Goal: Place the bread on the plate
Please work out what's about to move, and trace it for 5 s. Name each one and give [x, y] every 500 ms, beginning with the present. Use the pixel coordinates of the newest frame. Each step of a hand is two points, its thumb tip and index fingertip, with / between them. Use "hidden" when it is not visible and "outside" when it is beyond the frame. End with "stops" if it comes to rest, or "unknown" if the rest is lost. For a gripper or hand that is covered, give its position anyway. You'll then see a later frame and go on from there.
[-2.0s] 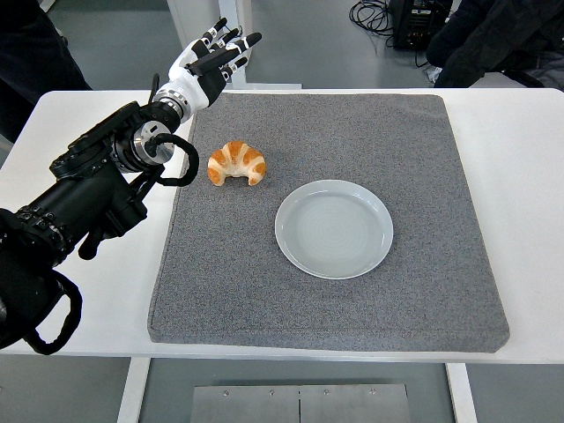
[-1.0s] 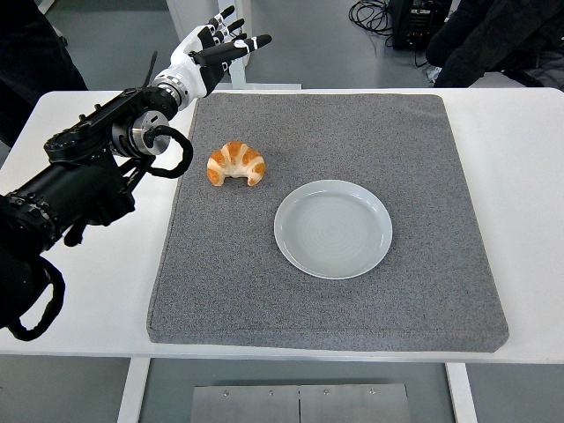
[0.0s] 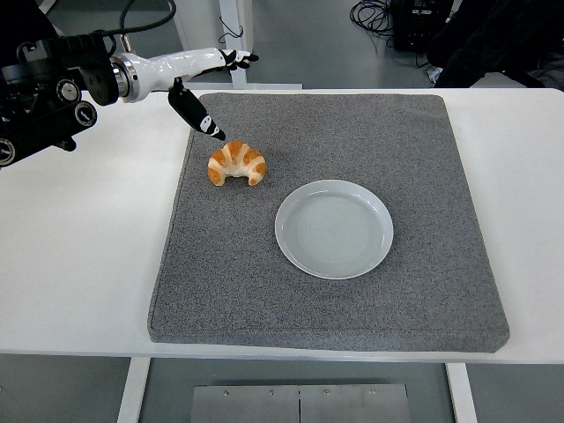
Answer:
croissant bread: [236, 163] [236, 163] [236, 163] [236, 163] [236, 163] [238, 160] [243, 153] [250, 93] [258, 9] [261, 11] [323, 33]
white and black robot hand: [224, 137]/[257, 57] [223, 174]/[260, 104] [227, 186]/[265, 121] [234, 181]/[271, 117] [236, 179]/[271, 120] [238, 176]/[264, 140] [243, 168]/[265, 142] [250, 107]/[274, 80] [256, 23]/[284, 0] [260, 25]/[286, 0] [323, 48]/[354, 19]

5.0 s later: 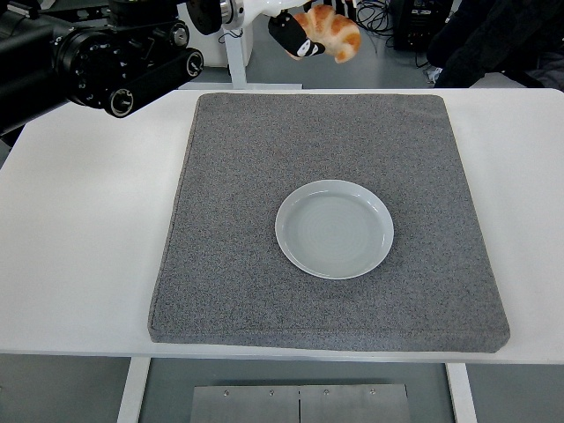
croissant bread: [323, 33] [385, 61] [406, 102] [372, 144] [355, 195] [341, 207] [333, 219] [329, 215] stops
white and black robot hand: [323, 48]/[354, 19] [382, 77]/[418, 49] [401, 117]/[440, 92] [366, 154]/[403, 140] [349, 202]/[385, 193] [336, 212]/[370, 205] [328, 225]/[366, 216] [326, 224]/[395, 199] [334, 219]/[414, 183] [381, 194]/[441, 121] [390, 98]/[386, 11]

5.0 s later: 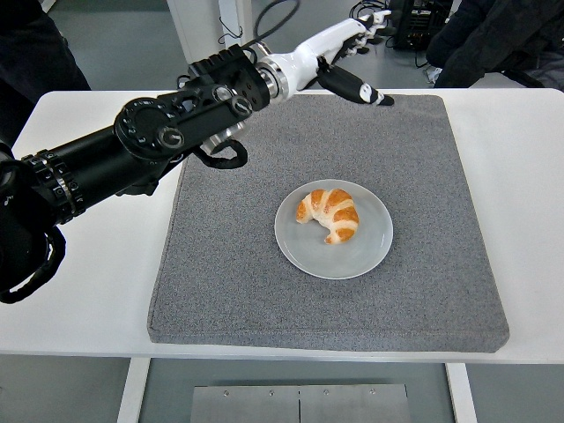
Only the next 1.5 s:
white and black robot hand: [393, 102]/[390, 12] [319, 37]/[285, 0] [261, 22]/[224, 3] [257, 31]/[224, 7]

